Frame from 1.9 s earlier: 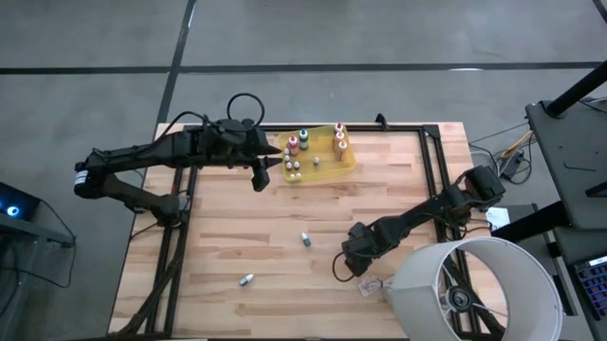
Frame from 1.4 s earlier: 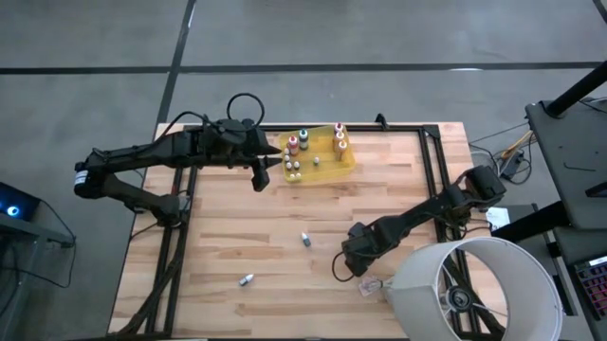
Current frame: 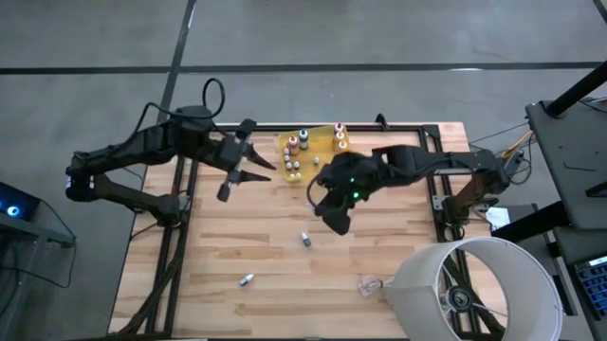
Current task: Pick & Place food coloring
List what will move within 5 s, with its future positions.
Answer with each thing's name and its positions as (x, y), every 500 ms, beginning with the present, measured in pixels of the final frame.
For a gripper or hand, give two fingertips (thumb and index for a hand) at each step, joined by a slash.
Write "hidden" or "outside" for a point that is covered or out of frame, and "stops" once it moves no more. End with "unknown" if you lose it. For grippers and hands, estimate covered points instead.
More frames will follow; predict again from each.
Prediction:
robot's left gripper: (276, 170)/(273, 177) (278, 166)/(276, 174) (289, 160)/(286, 169) (300, 172)/(292, 185) (303, 177)/(293, 191) (314, 180)/(306, 193) (317, 184)/(308, 196) (323, 187)/(314, 200) (326, 187)/(318, 198) stops
robot's right gripper: (316, 214)/(317, 210) (315, 201)/(315, 197) (318, 201)/(318, 198) (320, 205)/(320, 202) (327, 199)/(326, 196) stops

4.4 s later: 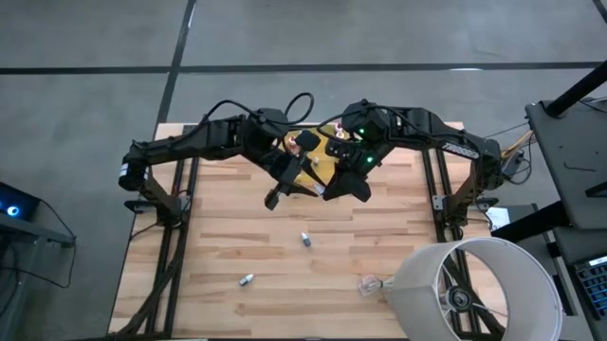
small food coloring bottle with white cap: (321, 191) (321, 191) (321, 192) (320, 192) (320, 193) (321, 188) (321, 160) (322, 145) hidden hidden hidden
robot's left gripper: (325, 187)/(320, 195) (324, 189)/(320, 196) (325, 190)/(320, 197) (324, 192)/(322, 195) (324, 192)/(322, 195) (320, 190)/(318, 194) (321, 159)/(320, 162) (321, 143)/(321, 146) (315, 141)/(315, 143) (309, 145)/(309, 147) (305, 144)/(306, 146)
robot's right gripper: (325, 198)/(324, 195) (325, 198)/(325, 195) (325, 198)/(325, 196) (325, 198)/(325, 196) (321, 196)/(320, 190) (338, 196)/(336, 189) (346, 183)/(345, 176) (350, 182)/(349, 174) (359, 162)/(359, 155) (362, 160)/(363, 154) (365, 163)/(365, 157)

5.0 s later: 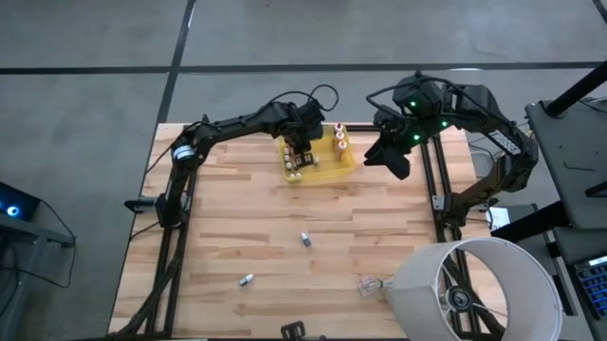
human hand: outside outside outside (251, 338)/(262, 334) (259, 332)/(274, 323) (259, 331)/(273, 322) (257, 331)/(270, 322) (254, 332)/(267, 323) (251, 332)/(265, 324) stops
robot's left gripper: (305, 144)/(306, 146) (298, 144)/(300, 146) (302, 151)/(304, 153) (307, 156)/(306, 159) (309, 155)/(307, 157) (301, 164)/(299, 166) (297, 168)/(295, 170) (299, 167)/(297, 168) (296, 170)/(295, 171) stops

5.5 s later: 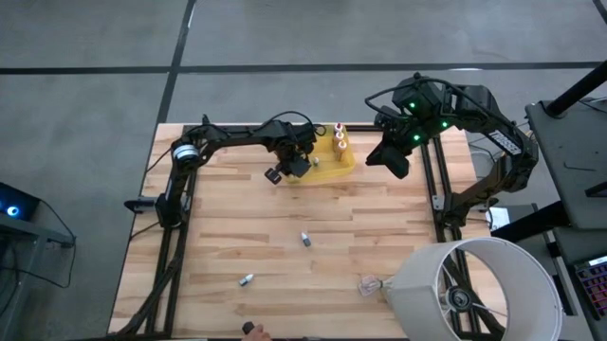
robot's left gripper: (294, 170)/(292, 172) (296, 169)/(294, 171) (296, 168)/(293, 171) (296, 166)/(293, 169) (297, 165)/(294, 169) (293, 163)/(291, 166) (296, 155)/(293, 158) (310, 146)/(309, 151) (307, 151)/(306, 156) (285, 174)/(284, 179) (270, 206)/(268, 212)

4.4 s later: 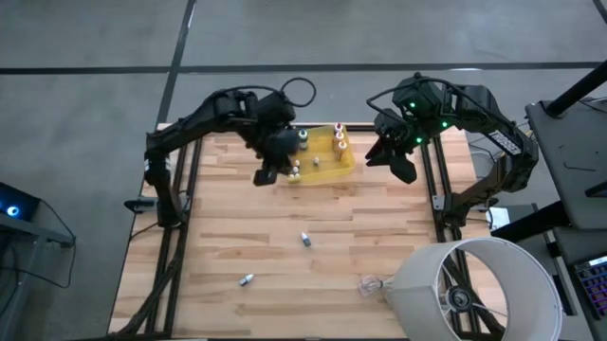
robot's left gripper: (290, 168)/(289, 173) (273, 199)/(272, 205) (264, 194)/(263, 200) (257, 201)/(256, 207) (245, 243)/(245, 247) (242, 271)/(243, 276) (236, 288)/(238, 293) (244, 283)/(247, 287) (245, 286)/(248, 290) (242, 285)/(247, 293) (235, 282)/(243, 291)
robot's right gripper: (367, 164)/(366, 159) (367, 164)/(366, 159) (367, 166)/(366, 161) (367, 173)/(366, 167) (365, 177)/(364, 172) (359, 183)/(358, 177) (360, 181)/(358, 175) (362, 180)/(361, 175) stops

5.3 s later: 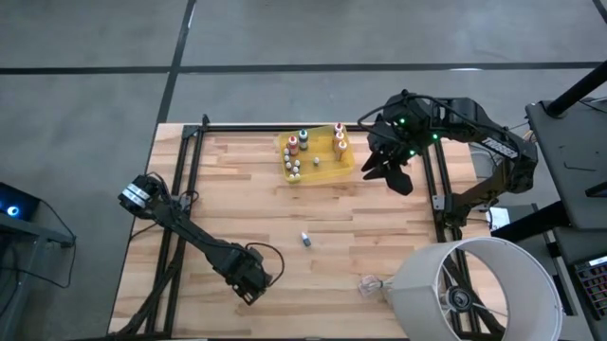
small food coloring bottle with white cap: hidden hidden hidden hidden hidden hidden hidden hidden hidden (298, 211) (302, 198)
robot's left gripper: (235, 280)/(242, 289) (238, 278)/(245, 287) (238, 279)/(245, 288) (239, 280)/(245, 288) (239, 282)/(243, 287) (240, 283)/(242, 286) (239, 281)/(242, 285) (243, 277)/(245, 280) (261, 257)/(263, 260) (289, 229)/(290, 233) (301, 199)/(302, 203)
robot's right gripper: (364, 178)/(363, 172) (362, 177)/(360, 171) (362, 177)/(360, 171) (362, 177)/(360, 171) (362, 177)/(360, 171) (361, 176)/(360, 171) (361, 177)/(360, 171) (361, 177)/(360, 170) (358, 175)/(357, 168) (354, 171)/(352, 163) (355, 160)/(352, 150)

